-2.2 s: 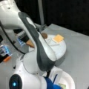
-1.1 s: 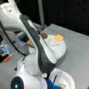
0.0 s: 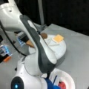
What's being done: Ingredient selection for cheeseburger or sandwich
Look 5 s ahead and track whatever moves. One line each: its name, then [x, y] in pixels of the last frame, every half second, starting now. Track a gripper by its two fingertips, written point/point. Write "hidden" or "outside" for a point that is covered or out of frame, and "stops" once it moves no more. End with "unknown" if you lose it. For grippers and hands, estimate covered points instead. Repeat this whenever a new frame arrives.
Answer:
gripper: outside/[60, 84] outside/[60, 82] [45, 88]/[53, 74] [44, 64]/[54, 55] [41, 54]/[52, 47] [40, 51]/[50, 45] [43, 48]/[52, 42] [42, 48]/[51, 42] [41, 45]/[49, 39] [40, 45]/[48, 39] [40, 47]/[49, 41]

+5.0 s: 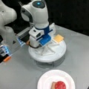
brown bread slice: [32, 43] [32, 42] [33, 42] [32, 43] [32, 46] [32, 48] stops
yellow cheese slice: [58, 38] [59, 38] [59, 38] [58, 38] [55, 37] [52, 36] [52, 36] hidden hidden hidden [52, 36]
gripper: [40, 47]/[49, 41] [43, 49]/[51, 43] [43, 50]/[51, 44] [44, 50]/[50, 44] [45, 49]/[47, 41] [43, 51]/[43, 43] [45, 50]/[44, 41] [48, 46]/[49, 37] [48, 46]/[52, 38] [48, 45]/[53, 38] [45, 45]/[50, 38]

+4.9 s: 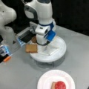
brown bread slice: [32, 49] [32, 49] [32, 49] [32, 49] [32, 49] [31, 49] [33, 53] [35, 55] [36, 55] [35, 54] [35, 54]
round brown patty: [36, 40] [36, 40] [36, 40] [36, 40] [36, 40] [35, 40] [32, 44] [31, 46] stops
yellow cheese slice: [52, 36] [52, 36] [52, 36] [52, 36] [52, 36] [51, 36] hidden hidden [42, 37] [43, 37] [43, 37]
gripper: [45, 45]/[51, 38] [43, 47]/[49, 40] [44, 48]/[49, 41] [43, 49]/[49, 42] [43, 50]/[48, 43] [44, 51]/[48, 43] [46, 51]/[46, 44] [48, 51]/[46, 44] [48, 51]/[45, 44] [45, 42]/[44, 34] [42, 36]/[47, 29]

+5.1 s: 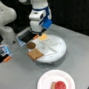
gripper: [41, 35]/[46, 29] [28, 38]/[38, 32] [18, 49]/[28, 41] [17, 56]/[27, 47] [20, 61]/[26, 50] [23, 61]/[29, 51] [28, 61]/[31, 50] [29, 59]/[32, 49] [31, 59]/[34, 49] [31, 59]/[34, 49] [32, 59]/[35, 49]

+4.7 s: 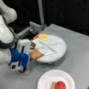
brown bread slice: [36, 54] [36, 54] [36, 54] [34, 56] [38, 56] [45, 58] [56, 73] [63, 82] [66, 85] [65, 84] [63, 83]
gripper: [31, 59]/[34, 49] [32, 58]/[35, 50] [33, 55]/[34, 54] [32, 57]/[33, 55] [32, 57]/[32, 55] [43, 55]/[45, 53] [55, 72]/[56, 71] [62, 82]/[64, 80] [66, 81]/[67, 78] [64, 82]/[65, 80] [61, 81]/[62, 79]

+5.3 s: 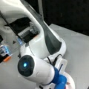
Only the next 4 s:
red tomato slice: [60, 86] hidden [66, 85] [66, 84] [66, 83] [65, 82] [65, 81] stops
brown bread slice: [63, 83] [64, 84] [64, 84] [64, 85] [63, 84] [61, 81] [60, 78] stops
gripper: [61, 82]/[62, 80] [62, 84]/[63, 81] [62, 85]/[62, 82] [61, 85]/[62, 83] [60, 85]/[62, 81] outside/[62, 77] outside/[61, 76] outside/[59, 75] [52, 84]/[61, 69]

